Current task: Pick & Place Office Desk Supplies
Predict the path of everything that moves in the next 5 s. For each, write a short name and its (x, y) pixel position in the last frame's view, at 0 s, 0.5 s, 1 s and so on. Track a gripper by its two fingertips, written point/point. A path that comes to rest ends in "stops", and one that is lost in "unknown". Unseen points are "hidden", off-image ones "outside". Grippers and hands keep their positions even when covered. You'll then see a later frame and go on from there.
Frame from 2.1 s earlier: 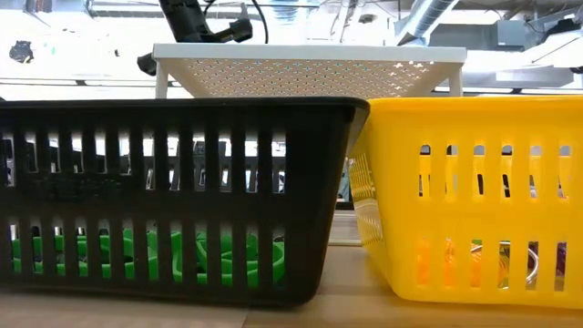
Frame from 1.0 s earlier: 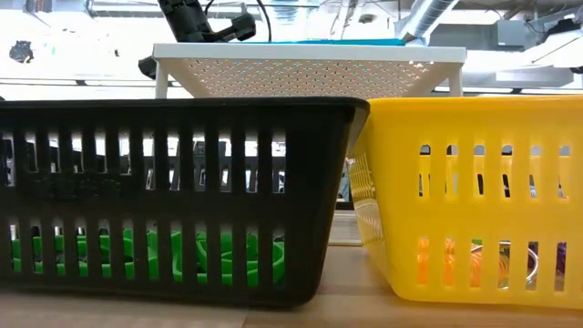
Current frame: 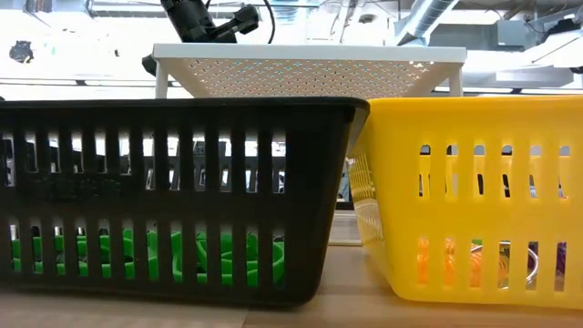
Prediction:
robot's left gripper: (225, 96)/(238, 89) (213, 97)/(226, 91) (209, 95)/(222, 89) (211, 77)/(224, 70) (195, 19)/(205, 7) outside outside outside outside outside outside
robot's right gripper: outside outside outside outside outside outside outside outside outside outside/(538, 0) outside

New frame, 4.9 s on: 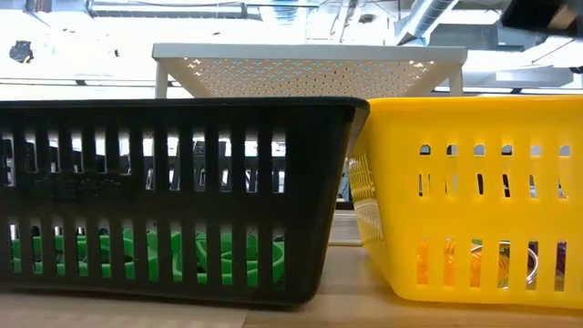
yellow plastic basket: (475, 198) (475, 198) (497, 109) (515, 33) hidden hidden (392, 5) (401, 12) (405, 18) (406, 18) (414, 18)
robot's right gripper: outside outside outside outside outside outside outside outside outside (471, 14)/(471, 14) (458, 29)/(458, 29)

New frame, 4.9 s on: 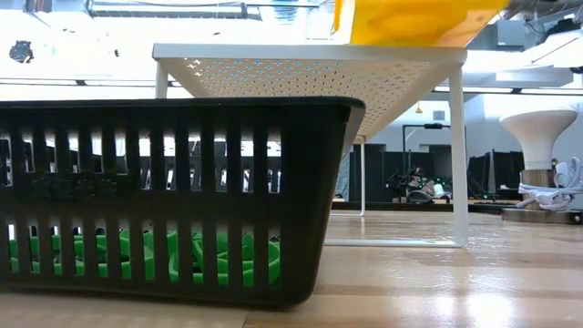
yellow plastic basket: (416, 18) (407, 18) (392, 18) (382, 18) (375, 18) (371, 19) (375, 20) (379, 20) (393, 20) (395, 20) (389, 20)
robot's right gripper: (465, 25)/(465, 25) (449, 30)/(449, 30) (434, 35)/(434, 35) (427, 24)/(418, 22) (426, 24)/(416, 22) (426, 22)/(413, 22) (435, 20)/(398, 23) (432, 45)/(394, 46) (426, 62)/(394, 63) (423, 39)/(390, 39) (446, 34)/(409, 36)

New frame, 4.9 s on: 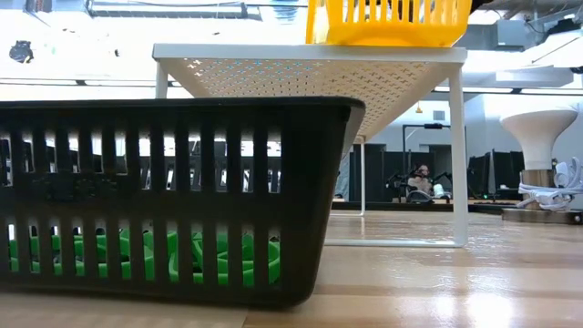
robot's left gripper: outside outside outside outside outside outside outside outside outside outside/(6, 45) outside
robot's right gripper: (440, 38)/(404, 40) outside outside outside outside outside outside outside outside outside outside

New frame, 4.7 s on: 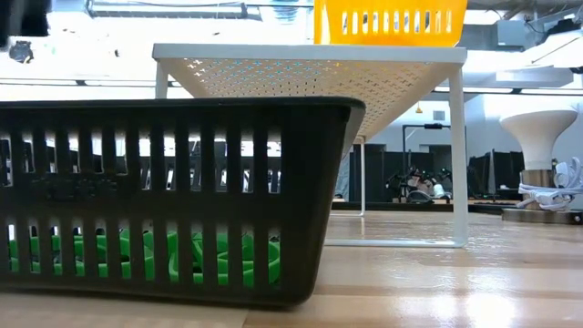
black plastic basket: (167, 199) (167, 199) (167, 199) (167, 199) (167, 199) (167, 199) (153, 192) (136, 184) (94, 181) (54, 187) (46, 195)
robot's left gripper: outside outside (92, 4)/outside (102, 66)/outside outside (14, 143)/(49, 112) outside outside outside outside outside

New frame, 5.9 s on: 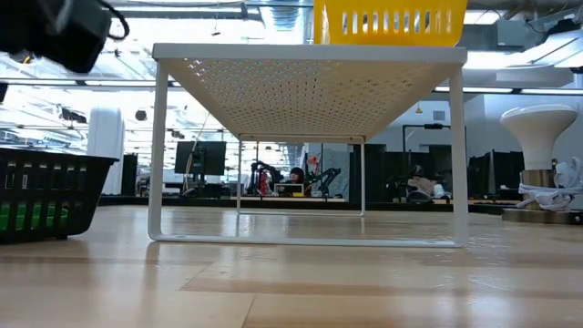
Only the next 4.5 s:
black plastic basket: (46, 195) (62, 140) (79, 86) (96, 31) (136, 24) (177, 18) (198, 17) (213, 18) (227, 18) (233, 19)

